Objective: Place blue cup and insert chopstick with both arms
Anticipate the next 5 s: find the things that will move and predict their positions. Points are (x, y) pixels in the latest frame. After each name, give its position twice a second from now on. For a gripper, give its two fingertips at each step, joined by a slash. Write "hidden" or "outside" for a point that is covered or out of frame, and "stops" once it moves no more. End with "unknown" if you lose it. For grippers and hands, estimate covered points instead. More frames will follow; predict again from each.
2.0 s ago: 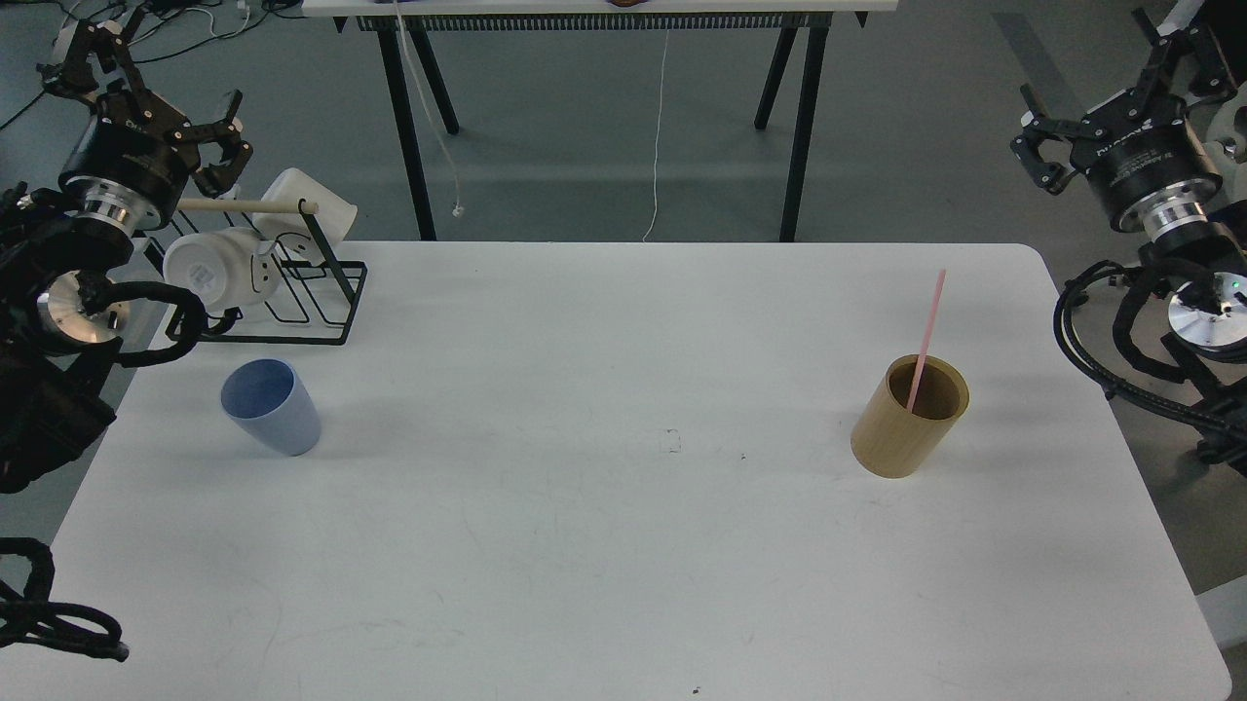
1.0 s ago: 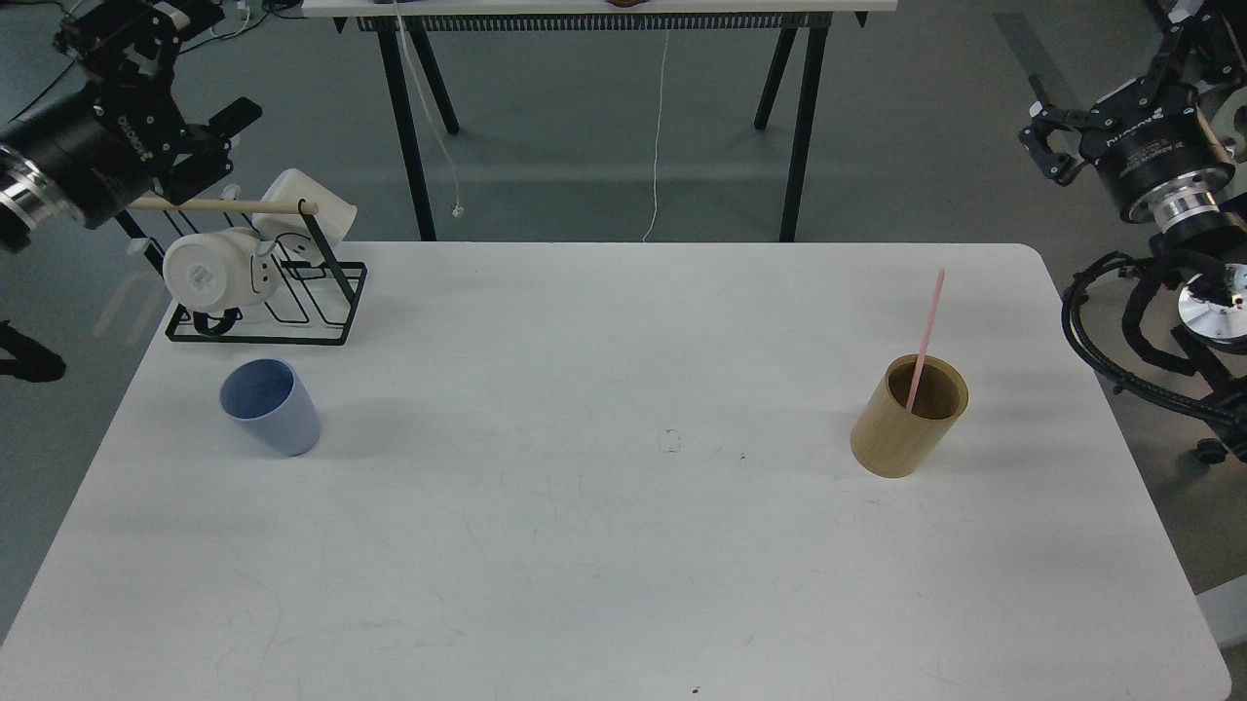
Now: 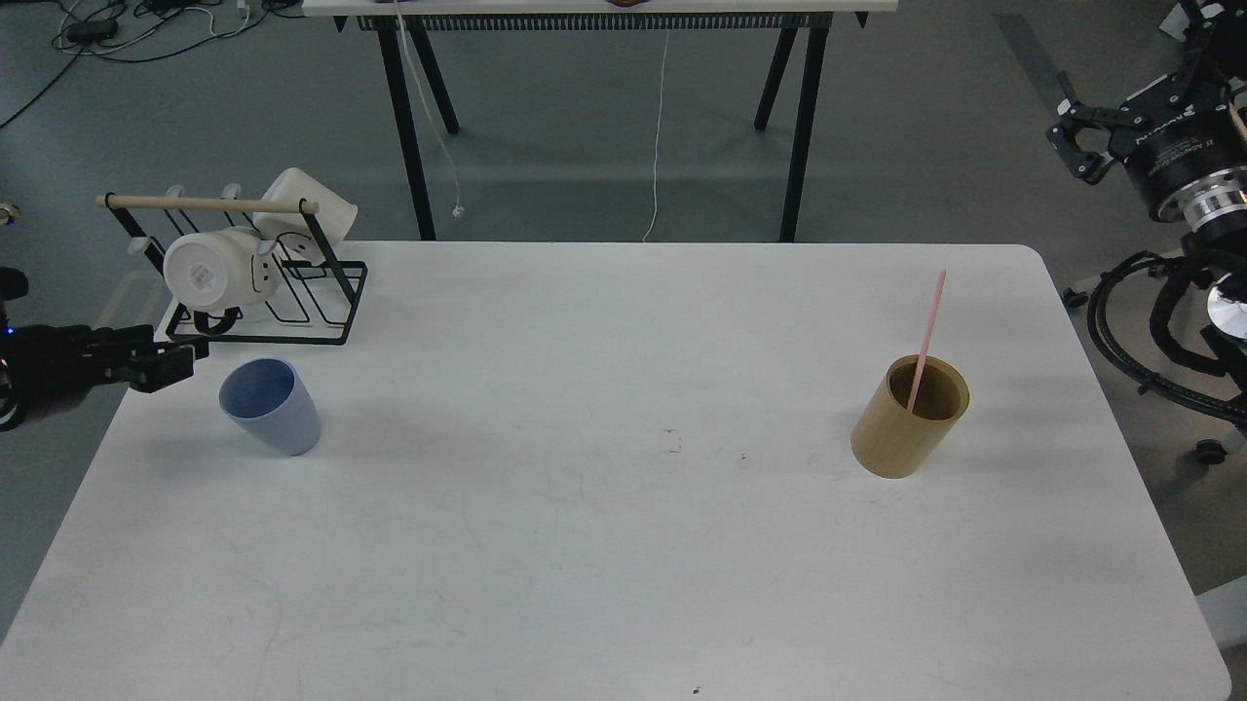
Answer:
blue cup: (271, 407) (271, 407) (272, 408) (273, 409) (316, 363) (436, 353) (594, 400) (659, 449) stops
robot's left gripper: (195, 343)/(143, 332) (246, 362)/(203, 353) (253, 373)/(213, 366) (245, 394)/(229, 390) (244, 377)/(244, 377) (375, 292)/(374, 291) (574, 352)/(573, 351) (639, 410)/(638, 408) (650, 416)/(642, 401) (691, 383)/(648, 332) (666, 187)/(613, 214)
robot's right gripper: outside/(1068, 73) outside/(1066, 73) (1173, 0)/(1067, 74) (1173, 1)/(1067, 75) (1175, 1)/(1069, 75) outside outside outside outside outside outside/(1057, 49)

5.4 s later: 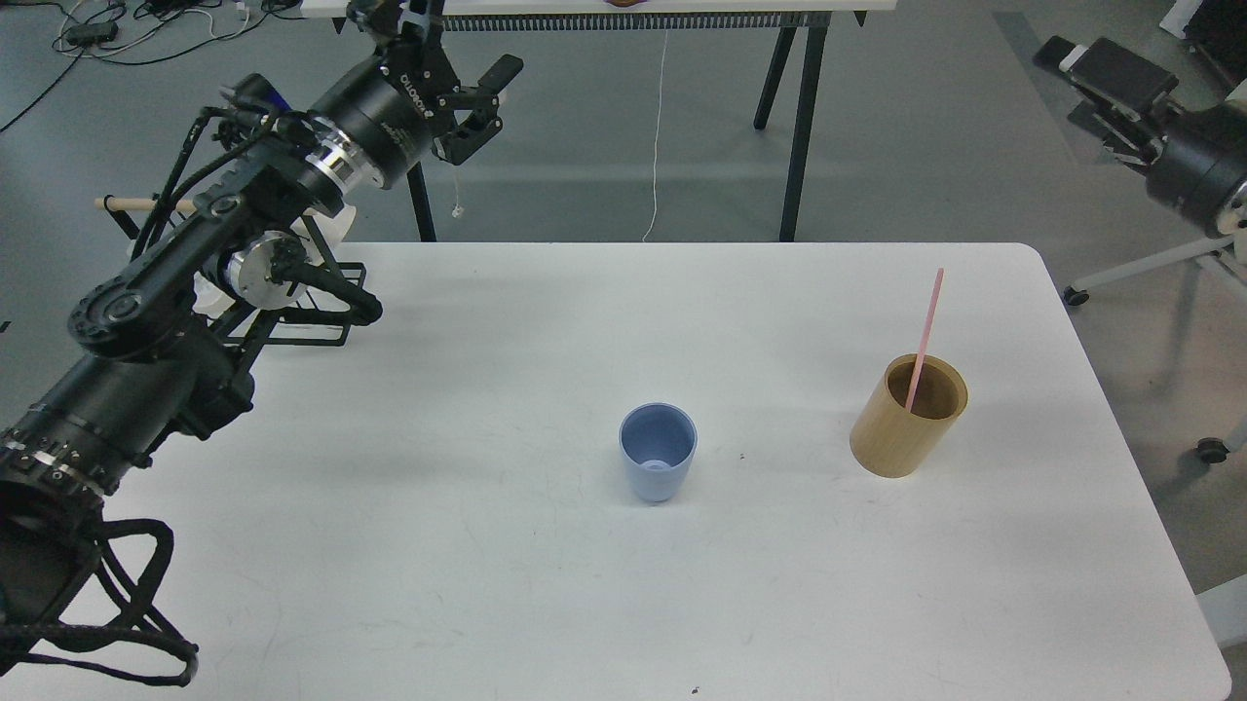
pink chopstick: (922, 360) (922, 360) (922, 360) (922, 360) (923, 360) (920, 282) (915, 174) (787, 215) (726, 296) (683, 351) (677, 372)
robot's left gripper: outside/(522, 70) outside/(420, 47) (312, 1)/(400, 67) (308, 2)/(397, 68) outside/(395, 62) outside/(388, 59) outside/(369, 54) outside/(366, 53) outside/(362, 46) outside/(350, 42) outside/(347, 42)
robot's right gripper: (1044, 56)/(1075, 110) (977, 197)/(1032, 198) (932, 307)/(976, 304) (908, 324)/(935, 322) (914, 328)/(917, 328) (926, 303)/(926, 303) (951, 132)/(952, 132) (740, 185)/(741, 185) (679, 267)/(679, 267) (670, 306)/(671, 306) (670, 331)/(684, 328)

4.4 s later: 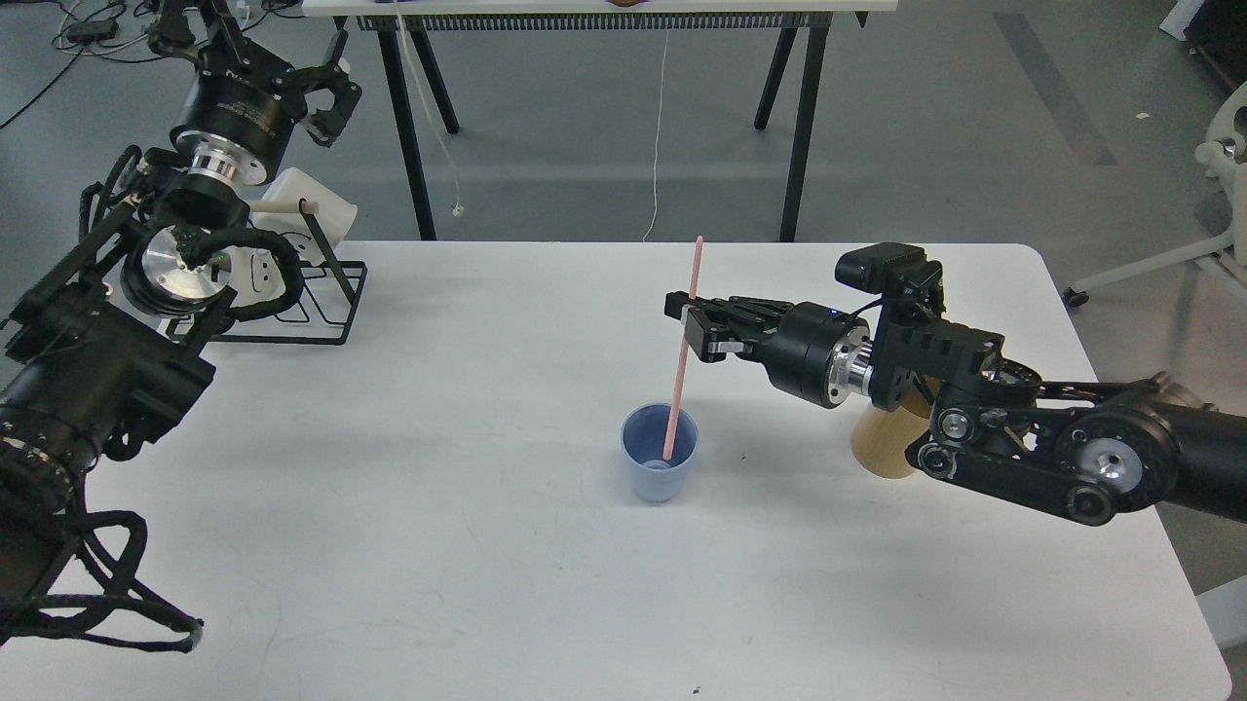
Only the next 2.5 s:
pink chopstick: (684, 349) (678, 369) (671, 390) stops
robot's right gripper: (673, 306)/(673, 305) (672, 330)/(684, 327) (655, 329)/(697, 320) (752, 17)/(786, 70) outside outside/(888, 44)

